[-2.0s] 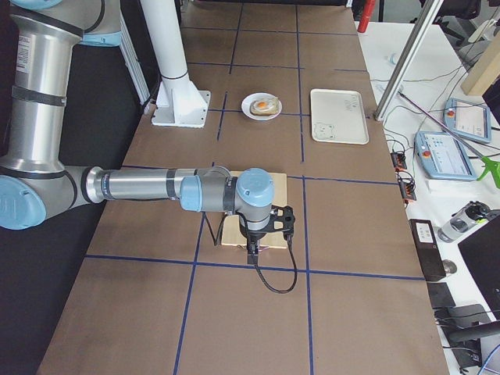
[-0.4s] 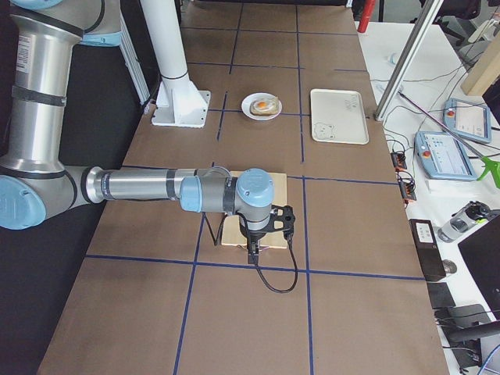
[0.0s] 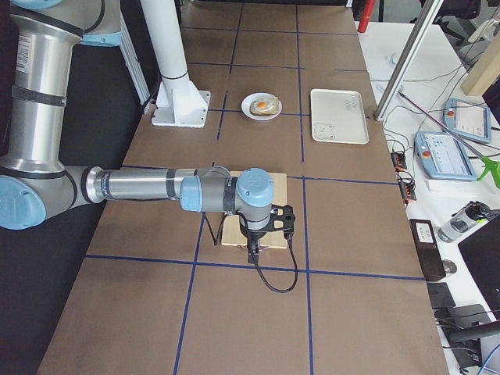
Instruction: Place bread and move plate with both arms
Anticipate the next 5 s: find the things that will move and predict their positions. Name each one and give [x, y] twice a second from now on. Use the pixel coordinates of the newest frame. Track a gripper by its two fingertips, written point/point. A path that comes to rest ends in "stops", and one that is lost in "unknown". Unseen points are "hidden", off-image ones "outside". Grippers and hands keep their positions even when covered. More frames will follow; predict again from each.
top bread slice: hidden hidden hidden hidden [255, 205] [255, 205] [255, 205] [255, 194] [255, 182] [255, 169] [259, 147]
robot's right gripper: [254, 230]/[253, 258] [254, 221]/[254, 248] [256, 211]/[258, 237] [259, 203]/[260, 226] [255, 197]/[256, 218] [253, 204]/[253, 223] [253, 206]/[253, 214] [254, 206]/[254, 206] [253, 195]/[253, 195] [255, 170]/[255, 171] [259, 129]/[259, 130]

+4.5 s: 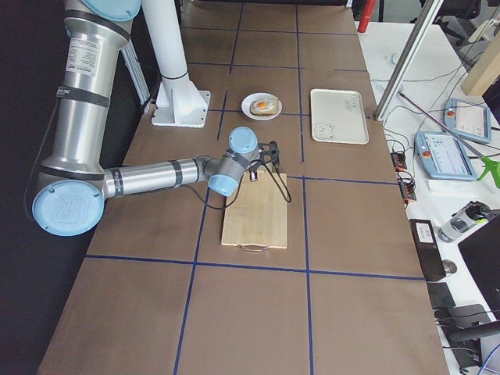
top bread slice: [255, 169] [259, 147] [263, 125] [266, 104] stops
robot's left gripper: outside outside outside outside outside outside outside outside outside outside outside/[276, 2]
robot's right gripper: [255, 170]/[255, 170] [259, 129]/[259, 130] [259, 104]/[259, 104] [264, 97]/[264, 98] [265, 99]/[265, 99] [263, 102]/[263, 102] [261, 102]/[261, 103] [264, 104]/[264, 104] [262, 105]/[262, 106] [262, 98]/[262, 112] [267, 109]/[267, 127]

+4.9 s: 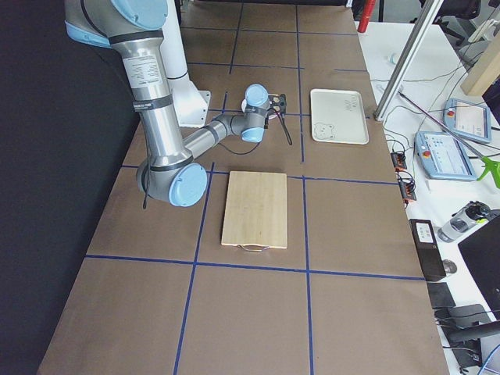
robot's left gripper: outside [272, 26]/[274, 30] [272, 53]/[276, 54] [272, 66]/[275, 63] [266, 76]/[267, 71] [259, 86]/[260, 80] [260, 90]/[261, 85] [261, 92]/[262, 89] [261, 94]/[263, 91] [262, 96]/[263, 93] [262, 97]/[263, 95]
robot's right gripper: [266, 104]/[266, 123] [273, 136]/[270, 155] [272, 147]/[271, 165] [269, 151]/[270, 169] stops

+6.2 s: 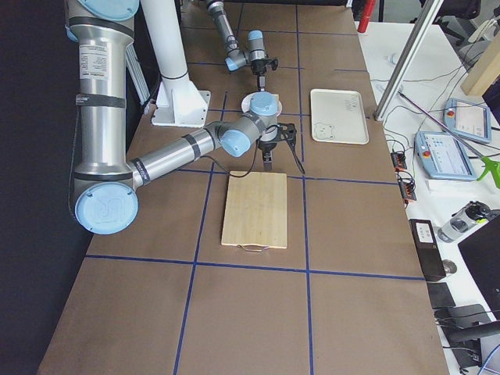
top bread slice: [265, 102] [276, 98] [288, 94] [300, 90] [315, 95] [330, 100] [340, 104] stops
white round plate: [262, 105] [273, 102] [284, 98] [296, 95] [311, 100] [327, 105] [337, 109] stops
bread slice with fried egg: hidden hidden hidden [301, 95] [314, 100] [330, 105] [339, 109] stops
robot's left gripper: [262, 97]/[262, 97] [261, 95]/[261, 95] [265, 91]/[265, 91] [287, 85]/[288, 84] [315, 88]/[316, 87] [326, 95]/[326, 94] [327, 97]/[327, 97] [326, 99]/[327, 99] [325, 100]/[328, 98] [321, 97]/[326, 95] [314, 86]/[322, 81]

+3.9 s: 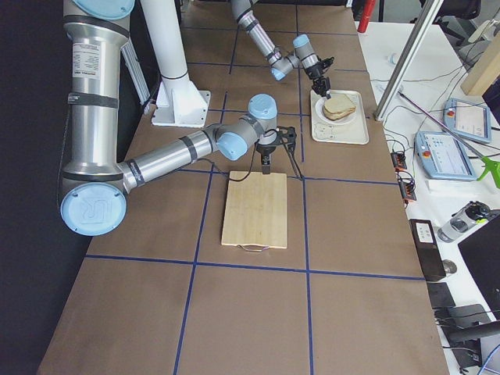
robot's left gripper: [325, 100]/[328, 98] [322, 98]/[326, 96] [315, 88]/[322, 84] [313, 60]/[319, 57] [314, 30]/[314, 33] outside/[304, 9] outside outside stops
robot's right gripper: [267, 153]/[267, 173] [268, 152]/[268, 172] [269, 152]/[269, 172] [273, 157]/[275, 178] [274, 178]/[278, 199] [269, 201]/[274, 225] [259, 214]/[264, 239] [257, 219]/[262, 245] [254, 222]/[258, 249] [253, 225]/[255, 251] [252, 226]/[255, 252]

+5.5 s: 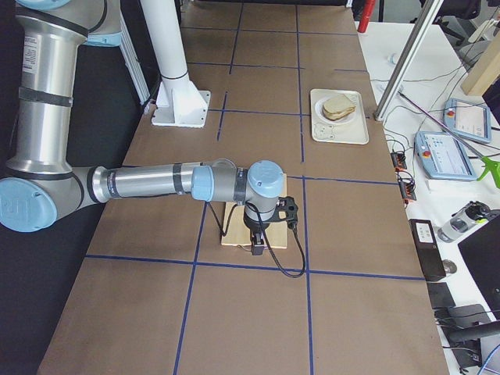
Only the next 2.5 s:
robot's right gripper: [252, 224]/[255, 250] [251, 225]/[253, 251] [251, 225]/[253, 251] [250, 226]/[253, 252] [251, 229]/[252, 256] [250, 233]/[251, 260]

